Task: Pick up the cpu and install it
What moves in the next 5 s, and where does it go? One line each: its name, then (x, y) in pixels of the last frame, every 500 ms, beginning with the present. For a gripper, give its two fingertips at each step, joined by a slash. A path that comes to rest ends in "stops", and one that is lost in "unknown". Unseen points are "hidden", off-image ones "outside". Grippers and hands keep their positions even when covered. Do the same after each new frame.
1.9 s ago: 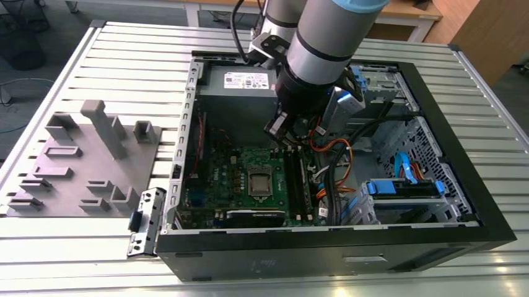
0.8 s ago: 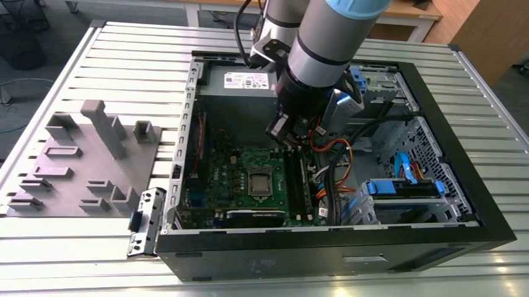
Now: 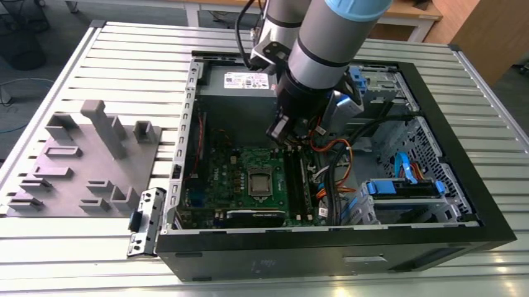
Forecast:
gripper: (280, 144)/(280, 144) (280, 149)/(280, 149) (280, 155)/(280, 156) (280, 163)/(280, 163) (280, 164)/(280, 165) (280, 165)/(280, 165) (280, 166)/(280, 166) stops

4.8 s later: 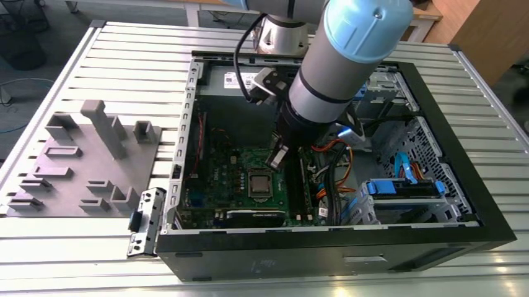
gripper: (279, 169)/(279, 169) (279, 171)/(279, 171) (279, 173)/(278, 173) (278, 177)/(278, 177) (278, 180)/(278, 180) (278, 183)/(278, 183) (278, 184)/(278, 184) (278, 186)/(278, 186) stops

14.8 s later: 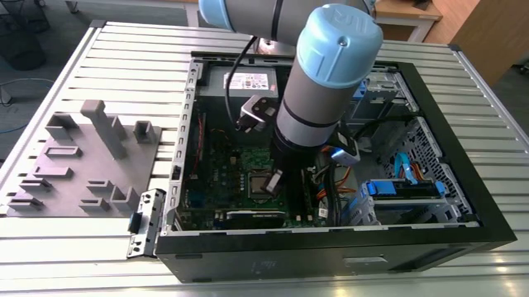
gripper: (281, 192)/(280, 192) (281, 192)/(281, 193) (281, 191)/(281, 192) (281, 190)/(281, 190) (281, 189)/(281, 189) (282, 186)/(282, 186) (283, 183)/(283, 183) stops

